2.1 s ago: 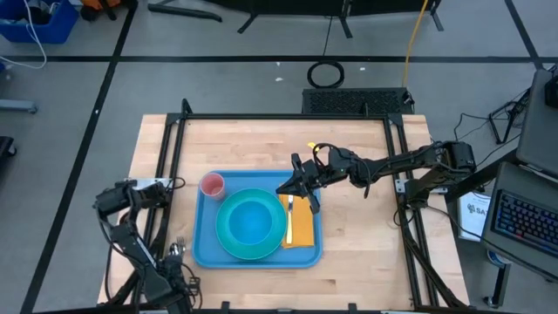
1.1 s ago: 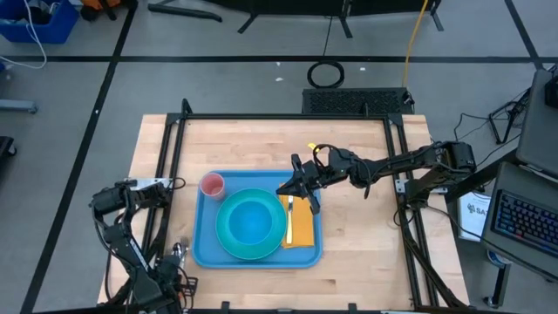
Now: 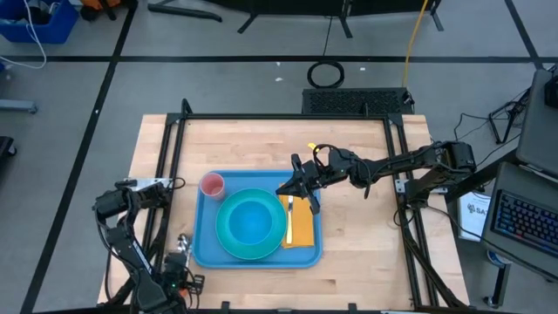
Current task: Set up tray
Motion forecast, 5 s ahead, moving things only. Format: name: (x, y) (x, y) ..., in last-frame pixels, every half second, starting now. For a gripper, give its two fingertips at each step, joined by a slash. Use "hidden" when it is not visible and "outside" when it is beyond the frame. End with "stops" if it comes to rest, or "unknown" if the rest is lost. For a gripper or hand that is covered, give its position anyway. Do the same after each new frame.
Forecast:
robot's left gripper: (179, 271)/(179, 271) (178, 269)/(180, 269) (175, 265)/(183, 266) (173, 264)/(182, 265) (171, 266)/(179, 267) (173, 266)/(178, 267) (172, 266)/(177, 267) (167, 267)/(173, 267) (166, 268)/(172, 268) (178, 267)/(183, 268) (174, 262)/(180, 262)

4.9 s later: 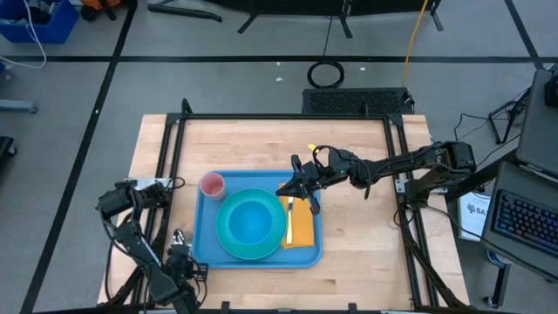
spoon with orange handle: (180, 257) (180, 257) (180, 257) (182, 255) (183, 253) (182, 256) (182, 256) (183, 256) (184, 255) (187, 250) (191, 243)
fork with orange handle: (193, 264) (193, 264) (194, 264) (196, 265) (198, 267) (199, 269) (200, 270) (201, 270) (202, 270) (203, 272) (205, 276)

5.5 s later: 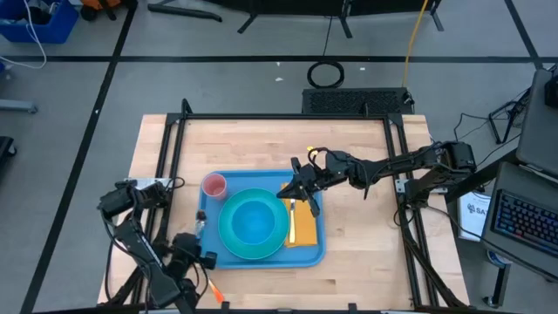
spoon with orange handle: (194, 235) (213, 225) (231, 215) (244, 206) (249, 201) (252, 199) (253, 196) (252, 193) (253, 191) (255, 190) (257, 187)
robot's left gripper: (194, 237)/(195, 237) (219, 222)/(219, 222) (234, 208)/(235, 208) (248, 196)/(248, 196) (252, 195)/(252, 195) (252, 196)/(253, 197) (251, 196)/(251, 196) (251, 194)/(251, 194) (252, 190)/(252, 190) (253, 188)/(253, 188) (255, 184)/(255, 184)
robot's right gripper: (277, 196)/(277, 196) (279, 201)/(279, 201) (277, 205)/(277, 202) (269, 204)/(267, 195) (266, 198)/(265, 188) (268, 204)/(265, 194) (269, 208)/(266, 198) (270, 210)/(268, 202) (282, 204)/(279, 197) (285, 203)/(281, 200) (284, 202)/(281, 202)

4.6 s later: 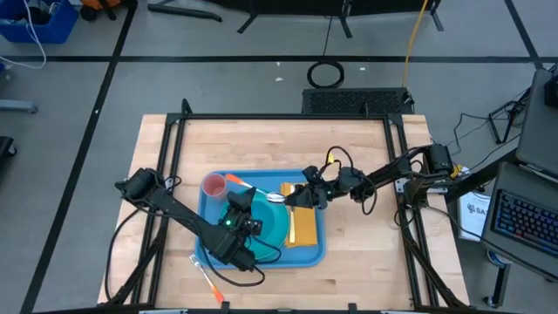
spoon with orange handle: (255, 189) (257, 187) (259, 187) (261, 191) (269, 185) (282, 181) (296, 183) (307, 189) (306, 204) (309, 219) (309, 216)
robot's left gripper: (254, 187)/(254, 187) (255, 184)/(255, 184) (258, 186)/(258, 186) (258, 187)/(258, 187) (254, 199)/(254, 199) (249, 203)/(250, 204) (246, 206)/(247, 208) (246, 207)/(247, 208) (245, 208)/(247, 210) (248, 214)/(249, 216) (265, 232)/(266, 234)
robot's right gripper: (285, 202)/(281, 201) (284, 202)/(281, 202) (282, 203)/(281, 204) (282, 207)/(282, 207) (287, 199)/(287, 199) (309, 186)/(309, 186) (324, 177)/(324, 177) (336, 181)/(336, 181) (331, 186)/(331, 186) (333, 200)/(333, 200) (328, 194)/(328, 194)

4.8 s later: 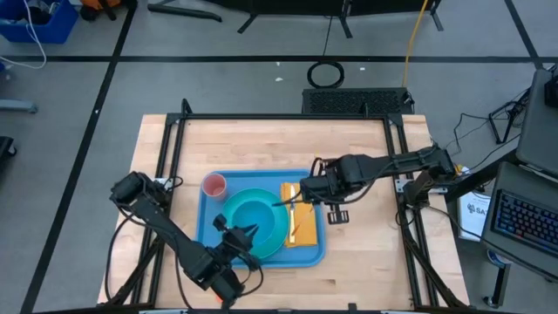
spoon with orange handle: (309, 217) (309, 215) (308, 220) (307, 224) (305, 227) (302, 226) (302, 227) (302, 227) (303, 216) (305, 206) (305, 210)
robot's left gripper: (256, 222)/(258, 224) (274, 246)/(274, 246) (290, 249)/(291, 250) (291, 240)/(291, 243) (291, 234)/(292, 244) (290, 233)/(291, 244) (290, 237)/(290, 238) (291, 238)/(292, 238) (293, 230)/(293, 230) (298, 218)/(298, 218) (299, 221)/(299, 221)
robot's right gripper: (330, 194)/(330, 194) (327, 200)/(327, 200) (335, 204)/(335, 204) (331, 210)/(331, 210) (326, 212)/(326, 212) (325, 210)/(325, 210) (324, 212)/(324, 212) (323, 215)/(322, 212) (330, 211)/(330, 201) (314, 218)/(315, 207) (312, 210)/(311, 200)

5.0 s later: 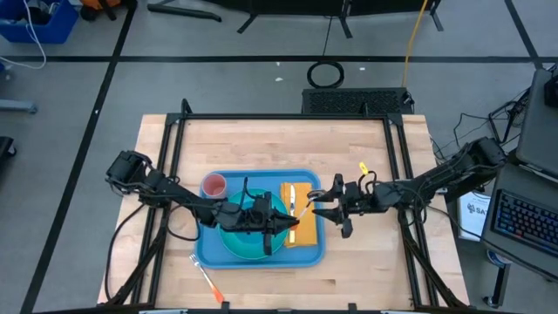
spoon with orange handle: (305, 210) (305, 206) (305, 206) (306, 206) (306, 205) (309, 201) (311, 197) (308, 201) (303, 204) (301, 206) (299, 207)
robot's left gripper: (299, 221)/(299, 221) (300, 214)/(301, 215) (301, 214)/(301, 214) (301, 215)/(301, 215) (301, 215)/(301, 217) (300, 216)/(300, 219) (299, 219)/(299, 222) (298, 228)/(298, 231) (290, 239)/(289, 242) stops
robot's right gripper: (312, 210)/(311, 200) (309, 212)/(306, 201) (306, 210)/(304, 200) (304, 205)/(304, 204) (302, 202)/(302, 202) (303, 199)/(303, 199) (307, 195)/(307, 195) (308, 204)/(308, 204) (300, 203)/(300, 203) (296, 207)/(296, 207) (296, 210)/(296, 210)

